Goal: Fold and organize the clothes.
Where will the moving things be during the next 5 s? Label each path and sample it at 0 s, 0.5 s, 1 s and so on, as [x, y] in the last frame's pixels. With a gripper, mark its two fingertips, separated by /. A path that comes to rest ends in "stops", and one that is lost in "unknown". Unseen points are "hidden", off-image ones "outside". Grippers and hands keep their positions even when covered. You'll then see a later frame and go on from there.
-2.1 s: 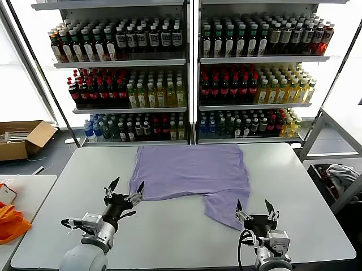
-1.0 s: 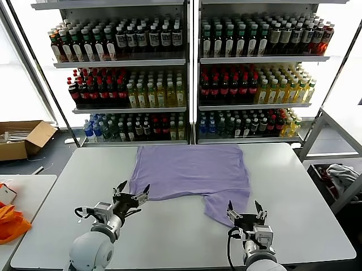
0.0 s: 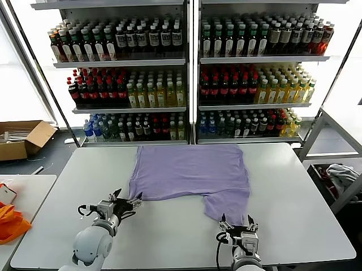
purple T-shirt: [196, 175] [196, 175] [196, 175] [196, 174] [195, 172] [193, 168] [190, 164] stops
robot's left gripper: [122, 189]/[143, 192] [126, 192]/[145, 196] [137, 197]/[144, 199] [141, 197]/[143, 197] [141, 184]/[142, 184] [142, 168]/[143, 168] [141, 159]/[142, 159] [138, 158]/[146, 158] [129, 164]/[148, 164] [128, 165]/[147, 166] [129, 167]/[148, 168]
robot's right gripper: [247, 220]/[224, 218] [243, 223]/[225, 222] [234, 225]/[230, 225] [233, 213]/[231, 212] [235, 191]/[234, 191] [233, 166]/[231, 166] [232, 158]/[230, 158] [238, 156]/[226, 155] [254, 165]/[234, 163] [257, 172]/[236, 170] [250, 176]/[234, 175]

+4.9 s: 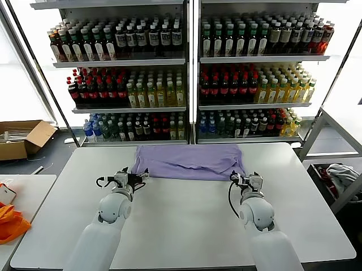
purple T-shirt: [189, 162] [189, 162] [191, 163] [190, 166] [190, 179] [190, 197] [189, 204] stops
robot's left gripper: [129, 167]/[148, 167] [132, 171]/[147, 172] [137, 173]/[141, 174] [134, 178]/[136, 178] [131, 193]/[132, 193] [123, 217]/[124, 217] [121, 231]/[129, 232] [115, 223]/[138, 226] [115, 214]/[139, 216] [115, 210]/[139, 213] [117, 202]/[140, 204]
robot's right gripper: [252, 175]/[234, 173] [244, 181]/[236, 180] [242, 185]/[240, 185] [243, 190]/[242, 190] [247, 207]/[245, 207] [251, 232]/[249, 232] [260, 230]/[246, 230] [269, 220]/[243, 220] [272, 220]/[246, 220] [266, 216]/[242, 216] [262, 193]/[239, 192]

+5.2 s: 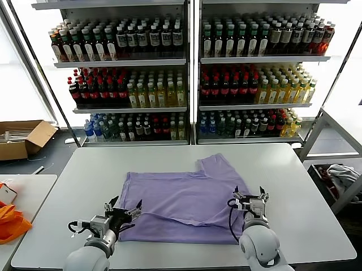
purple T-shirt: [189, 205] [189, 205] [189, 205] [189, 205] [189, 205] [189, 207] [188, 206] [187, 205] [185, 209] [183, 217] [184, 219]
robot's left gripper: [119, 196]/[142, 200] [124, 171]/[144, 175] [122, 164]/[140, 166] [122, 167]/[141, 169] [125, 171]/[140, 172] [133, 176]/[136, 177] [138, 172]/[139, 172] [133, 167]/[134, 167] [130, 174]/[131, 174] [128, 193]/[129, 193] [127, 204]/[129, 204]
robot's right gripper: [256, 181]/[235, 179] [240, 156]/[221, 154] [231, 151]/[213, 150] [229, 155]/[212, 155] [230, 159]/[215, 159] [227, 164]/[222, 163] [225, 158]/[224, 158] [228, 152]/[227, 151] [235, 169]/[234, 169] [243, 191]/[241, 191] [245, 205]/[243, 205]

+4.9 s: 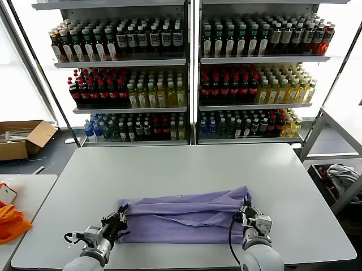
purple T-shirt: [184, 219] [184, 219] [185, 220] [185, 220] [182, 219] [169, 218] [156, 216] [89, 207] [110, 208] [115, 209] [122, 210]
robot's left gripper: [127, 203]/[128, 203] [128, 202]/[135, 203] [114, 200]/[135, 203] [109, 206]/[132, 207] [114, 214]/[132, 213] [123, 216]/[128, 215] [104, 205]/[106, 205] [35, 180]/[37, 180] [80, 186]/[82, 186] [130, 193]/[131, 194] [145, 199]/[147, 199]
robot's right gripper: [246, 203]/[244, 203] [248, 210]/[239, 208] [262, 205]/[239, 202] [263, 194]/[237, 190] [265, 190]/[238, 187] [266, 187]/[239, 184] [264, 182]/[237, 179] [262, 181]/[237, 177] [266, 184]/[240, 180] [267, 188]/[240, 184] [265, 192]/[238, 188]

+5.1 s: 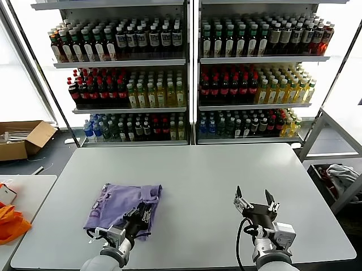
purple T-shirt: [123, 210] [126, 211] [126, 211] [126, 211] [126, 211] [126, 211] [126, 211] [128, 211] [120, 210] [82, 202] [79, 198]
robot's left gripper: [147, 200]/[152, 201] [151, 194]/[168, 195] [116, 186]/[139, 185] [105, 191]/[128, 191] [98, 191]/[121, 191] [95, 195]/[116, 194] [94, 202]/[115, 199] [106, 202]/[116, 201] [103, 203]/[105, 203] [59, 190]/[61, 190] [56, 176]/[58, 176]

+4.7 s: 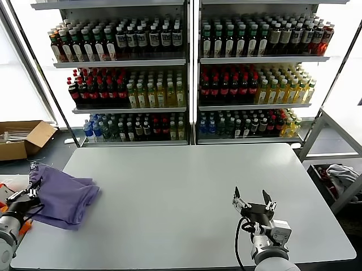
purple T-shirt: [60, 198] [92, 198] [136, 203] [159, 204] stops
robot's left gripper: [39, 181]/[41, 181] [95, 184]/[97, 184] [162, 198]/[164, 198] [176, 183]/[186, 182] [147, 180]/[168, 178] [125, 185]/[147, 182] [118, 183]/[141, 180] [109, 183]/[132, 179] [111, 189]/[135, 185] [110, 195]/[134, 192] [110, 197]/[134, 193]
robot's right gripper: [262, 193]/[236, 189] [267, 197]/[240, 193] [269, 205]/[242, 200] [262, 208]/[236, 203] [224, 206]/[202, 200] [200, 208]/[180, 203] [193, 203]/[184, 202] [202, 201]/[200, 201] [225, 200]/[224, 200] [217, 199]/[208, 198] [205, 207]/[184, 206]

